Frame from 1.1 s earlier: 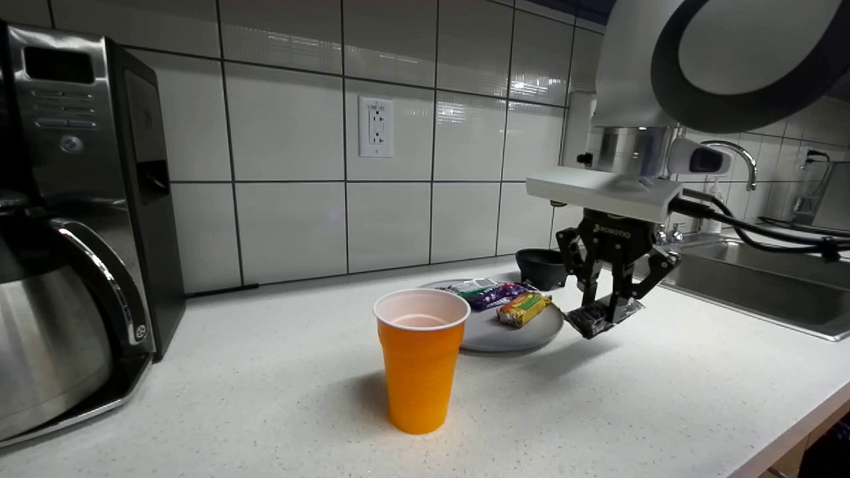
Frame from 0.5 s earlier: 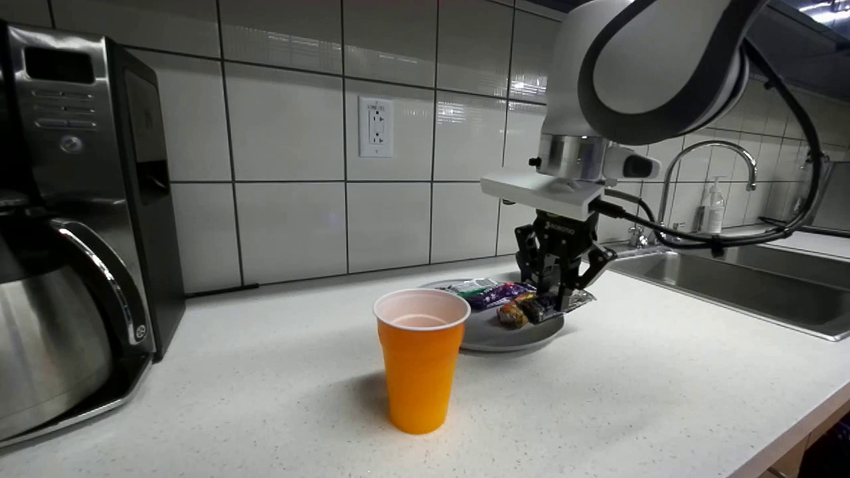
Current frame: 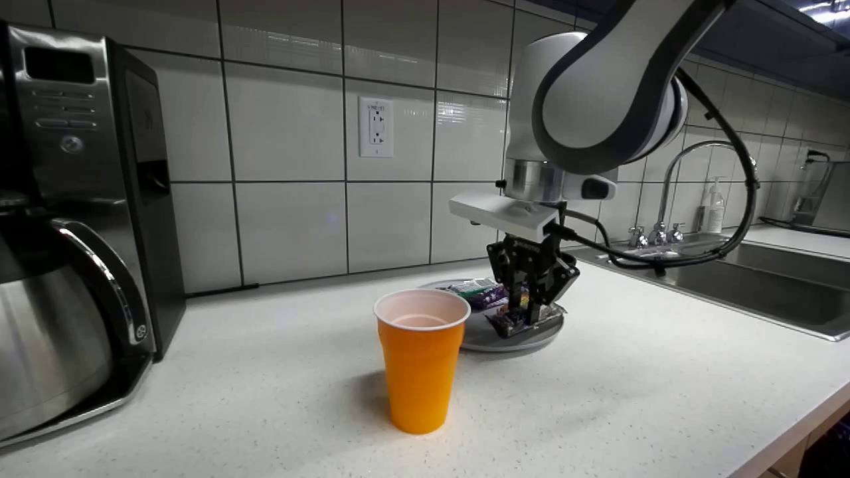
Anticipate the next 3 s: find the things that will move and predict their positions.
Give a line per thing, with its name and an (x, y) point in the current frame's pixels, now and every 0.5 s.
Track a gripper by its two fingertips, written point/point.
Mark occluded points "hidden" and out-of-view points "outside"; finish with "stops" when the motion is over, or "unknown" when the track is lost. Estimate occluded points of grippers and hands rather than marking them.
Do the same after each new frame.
gripper: (531, 322)/(514, 314) (531, 326)/(491, 307) (536, 317)/(485, 293) (571, 314)/(504, 295) (647, 303)/(566, 293) (711, 294)/(626, 292) (725, 283)/(646, 283)

